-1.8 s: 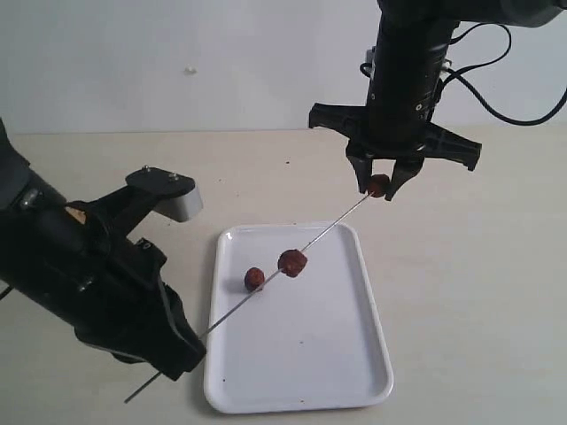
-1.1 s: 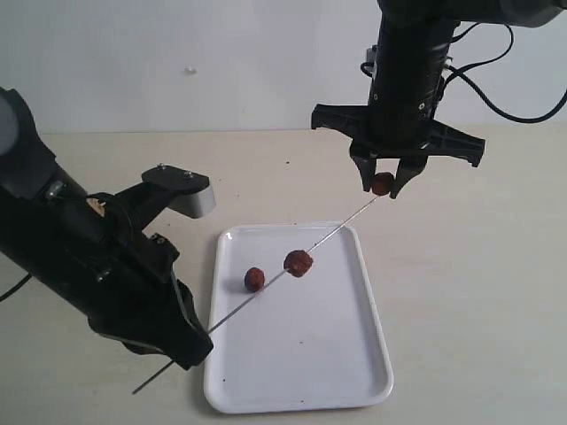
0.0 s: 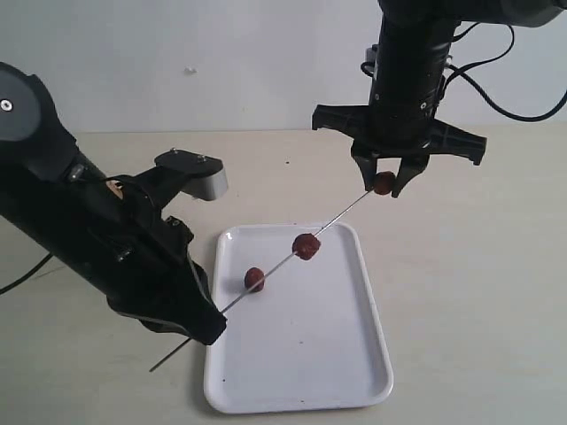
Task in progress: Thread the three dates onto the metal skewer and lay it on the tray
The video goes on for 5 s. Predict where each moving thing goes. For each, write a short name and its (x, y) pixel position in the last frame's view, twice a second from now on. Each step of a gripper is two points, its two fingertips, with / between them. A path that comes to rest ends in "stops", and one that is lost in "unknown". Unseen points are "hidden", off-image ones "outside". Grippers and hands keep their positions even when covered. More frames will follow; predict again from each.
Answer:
metal skewer: (260, 281) (261, 290) (259, 285) (260, 286) (261, 285) (262, 279) (260, 274) (260, 274) (260, 274) (260, 274) (268, 267)
dark red date: (306, 246) (303, 261) (300, 256) (299, 258) (300, 257) (302, 252) (303, 245) (303, 245) (303, 245) (303, 245) (311, 237)
robot's left gripper: (218, 332)/(219, 333) (208, 346)/(210, 348) (208, 338)/(209, 340) (208, 337)/(210, 339) (209, 336)/(211, 338) (207, 338)/(209, 340) (213, 327)/(214, 328) (213, 327)/(214, 328) (212, 327)/(214, 328) (213, 327)/(214, 328) (226, 317)/(228, 318)

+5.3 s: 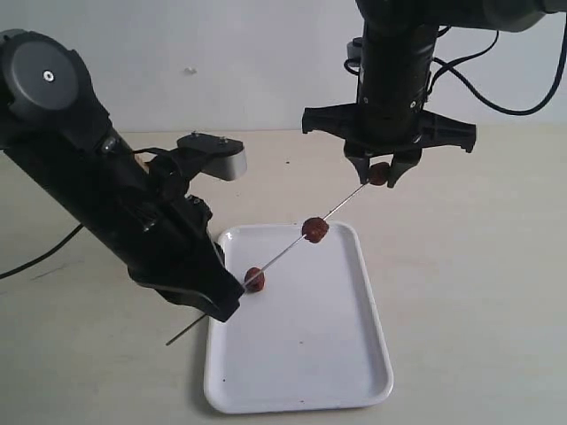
metal skewer: (272, 261) (279, 268) (279, 270) (275, 269) (273, 278) (272, 287) (273, 287) (275, 286) stops
dark red date: (315, 229) (319, 239) (319, 242) (317, 239) (316, 249) (314, 258) (316, 256) stops
reddish-brown date: (379, 174) (388, 155) (400, 156) (414, 170) (411, 177) (408, 184) (405, 187) stops
robot's left gripper: (231, 312)/(233, 314) (230, 321)/(232, 323) (232, 322)/(233, 324) (224, 322)/(226, 324) (218, 339)/(220, 340) (215, 346)/(216, 348) (223, 341)/(225, 343) (225, 336)/(227, 337) (228, 344)/(230, 345) (228, 339)/(230, 340) (228, 339)/(230, 340)
robot's right gripper: (363, 179)/(391, 183) (378, 164)/(407, 166) (381, 155)/(410, 156) (399, 176)/(428, 178) (392, 195)/(421, 199) (396, 190)/(424, 194) (392, 192)/(420, 197) stops

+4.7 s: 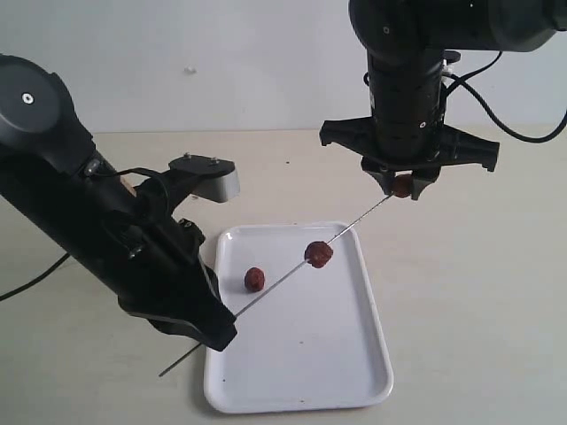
metal skewer: (277, 284) (277, 284) (283, 275) (288, 267) (294, 257) (297, 249) (292, 249) (293, 250) (297, 241) (299, 224) (181, 217)
dark red date: (318, 254) (318, 254) (324, 246) (327, 237) (332, 227) (331, 221) (325, 223) (326, 224) (328, 217) (326, 202) (211, 191)
reddish-brown date: (402, 186) (402, 186) (406, 182) (384, 184) (373, 194) (351, 205) (345, 205) (348, 206) (358, 192) (355, 179) (237, 171)
robot's left gripper: (228, 339)/(230, 340) (228, 339)/(230, 340) (234, 329)/(235, 331) (246, 322)/(247, 323) (252, 309)/(254, 310) (257, 299)/(259, 300) (257, 295)/(259, 297) (257, 295)/(259, 296) (260, 286)/(261, 288) (260, 273)/(262, 274) (149, 259)/(150, 260)
robot's right gripper: (389, 191)/(417, 196) (389, 191)/(417, 196) (389, 190)/(418, 195) (367, 189)/(396, 192) (360, 200)/(389, 203) (336, 208)/(365, 212) (329, 211)/(359, 215) (323, 209)/(364, 216) (310, 172)/(374, 186) (324, 122)/(395, 133) outside

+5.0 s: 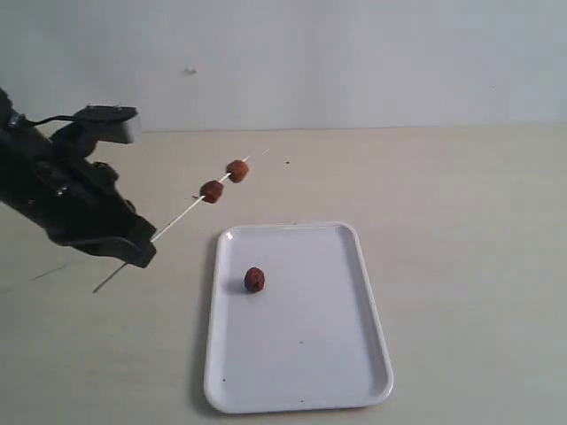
metal skewer: (181, 217) (130, 206) (117, 199) (104, 191) (90, 183) stops
dark red date: (211, 191) (152, 184) (138, 176) (123, 168) (108, 160) stops
reddish-brown date: (237, 171) (176, 161) (160, 153) (144, 144) (128, 135) stops
dark red date: (254, 280) (254, 280) (254, 280) (254, 280) (254, 280) (254, 280) (254, 280) (254, 280) (254, 280) (254, 280) (260, 269)
robot's left gripper: (149, 259)/(150, 260) (98, 260)/(100, 261) (95, 262)/(97, 262) (69, 247)/(71, 247) (66, 239)/(68, 240) stops
robot's right gripper: outside (392, 67)/(447, 43) (345, 130)/(381, 115) (273, 171)/(310, 168) (237, 269)/(282, 270) (235, 276)/(282, 280) (246, 255)/(293, 255) (228, 281)/(275, 279) (234, 282)/(277, 280) (240, 282)/(281, 279) (249, 285)/(276, 283)

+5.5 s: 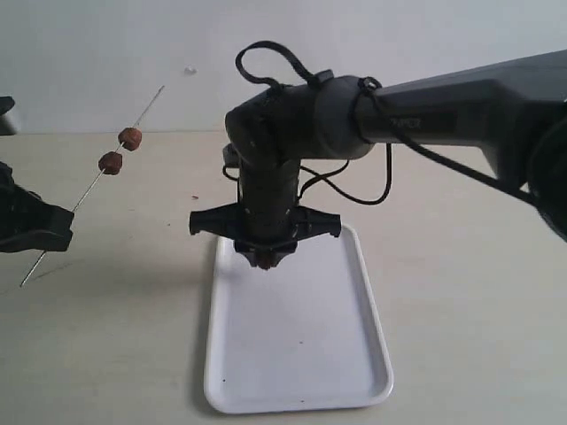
metal skewer: (92, 186) (93, 192) (131, 253) (157, 302) (182, 300) (201, 293) (204, 291) (204, 289) (206, 285) (208, 280) (206, 277)
dark red date: (111, 163) (116, 168) (157, 233) (186, 284) (216, 275) (235, 265) (239, 262) (240, 259) (240, 256) (239, 254) (238, 250)
reddish-brown date: (130, 139) (139, 143) (190, 205) (228, 255) (253, 249) (268, 240) (271, 236) (271, 232) (270, 230) (269, 228) (268, 223)
dark red date: (265, 259) (324, 217) (352, 200) (343, 199) (338, 185) (335, 179) (334, 176) (332, 172) (333, 167) (336, 160) (328, 156)
robot's left gripper: (68, 242)/(70, 242) (68, 254)/(70, 255) (62, 334)/(64, 335) (78, 374)/(79, 376) (116, 371)/(117, 373) (148, 362)/(150, 364) (159, 348)/(160, 350) (159, 348)/(160, 350) (159, 349)/(160, 350) (159, 346)/(160, 347) (160, 340)/(161, 341)
robot's right gripper: (253, 263)/(273, 264) (313, 211)/(335, 215) (357, 199)/(378, 206) (330, 201)/(349, 210) (327, 185)/(346, 195) (324, 181)/(343, 191) (320, 179)/(339, 190) (319, 175)/(338, 186) (320, 172)/(339, 183) (325, 161)/(344, 172) (316, 157)/(335, 169)

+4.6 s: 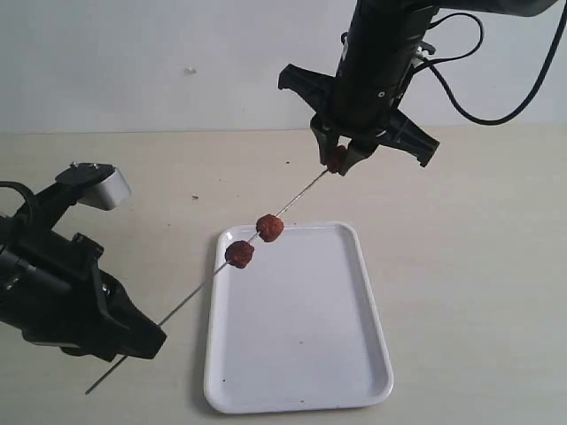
metal skewer: (208, 280) (206, 276) (205, 275) (205, 275) (203, 273) (203, 272) (202, 270) (205, 265) (213, 254) (221, 242) (226, 235)
dark red date: (239, 254) (238, 249) (237, 247) (237, 247) (236, 243) (235, 242) (234, 241) (236, 236) (243, 225) (250, 214) (254, 206)
reddish-brown date: (269, 228) (268, 223) (268, 221) (267, 221) (265, 217) (264, 215) (264, 214) (265, 210) (270, 199) (275, 189) (278, 182)
dark red date: (337, 159) (327, 155) (326, 155) (333, 156) (325, 154) (323, 153) (322, 153) (318, 153) (310, 155) (301, 158) (296, 159)
robot's left gripper: (159, 345)/(160, 346) (160, 340)/(161, 341) (160, 336)/(162, 337) (160, 338)/(161, 339) (160, 335)/(162, 336) (160, 335)/(162, 336) (161, 331)/(162, 332) (162, 330)/(163, 331) (174, 330)/(175, 331) (190, 305)/(191, 306) (198, 275)/(199, 275)
robot's right gripper: (325, 161)/(344, 172) (315, 156)/(333, 168) (314, 156)/(332, 168) (324, 157)/(343, 168) (314, 155)/(332, 167) (311, 153)/(329, 165) (311, 153)/(329, 165) (310, 153)/(328, 165) (308, 152)/(326, 164) (302, 152)/(322, 161) (269, 164)/(290, 173)

